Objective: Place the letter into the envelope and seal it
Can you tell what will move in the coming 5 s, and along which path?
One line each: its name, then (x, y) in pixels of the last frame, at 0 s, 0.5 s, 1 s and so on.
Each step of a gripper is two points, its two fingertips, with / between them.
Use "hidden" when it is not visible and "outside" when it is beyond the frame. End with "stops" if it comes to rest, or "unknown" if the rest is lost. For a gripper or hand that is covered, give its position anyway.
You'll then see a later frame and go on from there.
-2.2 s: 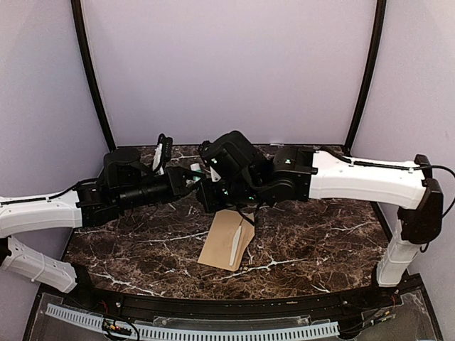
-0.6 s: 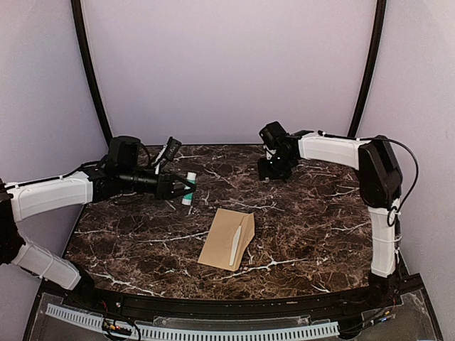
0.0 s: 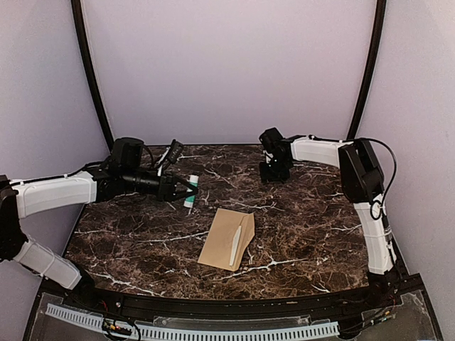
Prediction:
green and white glue stick: (191, 191) (193, 194) (196, 198) (219, 209) (222, 220) (221, 220) (221, 222) (220, 226) (222, 230) (224, 228) (225, 225)
small white glue cap: (267, 179) (266, 177) (262, 169) (250, 183) (240, 196) (235, 203) (232, 208) (230, 212) (231, 216) (232, 213) (234, 210)
robot's left gripper: (195, 189)/(197, 191) (196, 192)/(198, 194) (198, 196)/(199, 198) (223, 206)/(224, 211) (227, 218)/(227, 224) (227, 218)/(227, 224) (227, 218)/(227, 224) (226, 222)/(226, 228) (228, 227)/(227, 232) (229, 224)/(229, 229) (230, 223)/(230, 227)
robot's right gripper: (263, 180)/(275, 179) (263, 179)/(268, 178) (260, 163)/(264, 163) (246, 182)/(248, 183) (236, 192)/(238, 193) (231, 200)/(233, 201) (228, 205)/(231, 206) (226, 209)/(228, 210) stops

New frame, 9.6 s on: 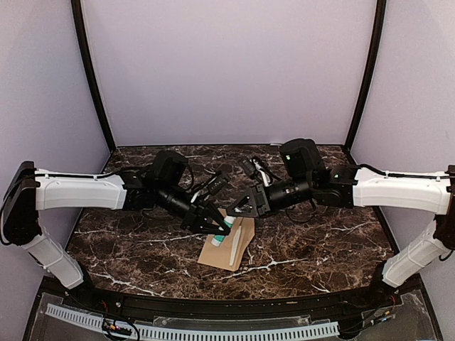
green and white glue stick: (224, 231) (225, 231) (222, 227) (217, 212) (215, 207) (215, 207) (216, 211) (220, 220) (221, 223) stops
small white glue cap: (232, 217) (233, 216) (245, 204) hidden hidden hidden (268, 218) (248, 209) (236, 208) (233, 211) (231, 212)
robot's left gripper: (229, 228)/(228, 231) (230, 228)/(229, 231) (229, 225)/(229, 229) (220, 206)/(220, 209) (220, 206)/(220, 209) (220, 206)/(220, 209) (220, 207)/(220, 209) (227, 222)/(227, 226) stops
robot's right gripper: (227, 213)/(231, 214) (229, 212)/(232, 213) (236, 208)/(240, 208) (264, 212)/(269, 212) (263, 224)/(275, 223) (268, 225)/(277, 224) (270, 223)/(275, 223) (245, 194)/(248, 194) (235, 205)/(238, 205) (232, 207)/(235, 208) (230, 208)/(232, 208)

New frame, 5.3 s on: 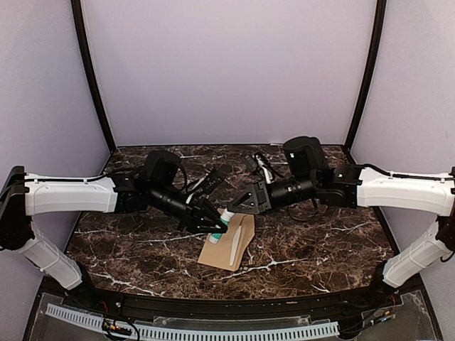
green and white glue stick: (221, 227) (219, 232) (217, 237) (215, 241) (214, 237) (218, 219) (218, 218) (230, 205) (258, 175) (268, 173) (272, 178)
small white glue cap: (229, 213) (227, 219) (224, 226) (222, 229) (221, 224) (223, 206) (224, 204) hidden hidden hidden hidden
robot's left gripper: (227, 225)/(226, 230) (225, 229)/(224, 233) (224, 234)/(223, 237) (218, 243)/(217, 246) (220, 233)/(219, 237) (223, 218)/(223, 222) (223, 217)/(223, 222) (223, 216)/(223, 221) (208, 186)/(212, 197) (188, 206)/(200, 201) (180, 213)/(195, 205)
robot's right gripper: (228, 209)/(231, 210) (225, 214)/(228, 214) (221, 222)/(225, 222) (214, 234)/(217, 233) (211, 236)/(221, 235) (215, 206)/(230, 208) (211, 206)/(222, 207) (215, 207)/(221, 207) (257, 164)/(263, 164) (271, 165)/(276, 165) (268, 173)/(273, 172)

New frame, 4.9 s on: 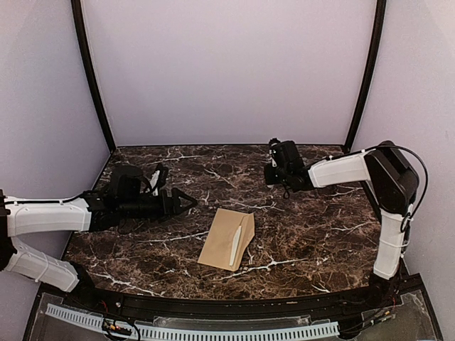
robot's left gripper: (182, 210)/(196, 202) (178, 217)/(194, 211) (189, 228)/(204, 225) (201, 229)/(214, 227) (204, 234)/(214, 233) (206, 235)/(213, 235) (208, 235)/(214, 235) (208, 233)/(215, 234) (228, 240)/(233, 240) (226, 251)/(227, 251) (227, 251)/(228, 251)
robot's right gripper: (269, 170)/(274, 169) (263, 173)/(276, 171) (263, 156)/(284, 154) (262, 212)/(274, 211) (260, 232)/(266, 232) (248, 235)/(253, 235) (231, 235)/(234, 236) (231, 241)/(233, 241) (231, 241)/(233, 242) (232, 242)/(232, 242) (230, 247)/(230, 247)

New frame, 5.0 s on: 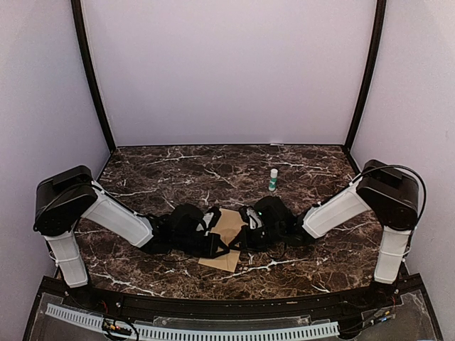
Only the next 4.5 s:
robot's right gripper: (230, 247)/(230, 247) (231, 238)/(231, 238) (233, 232)/(233, 232) (234, 244)/(234, 244) (231, 247)/(231, 247) (235, 239)/(235, 239) (233, 237)/(233, 237) (232, 236)/(232, 236) (231, 239)/(231, 239) (229, 250)/(229, 250)

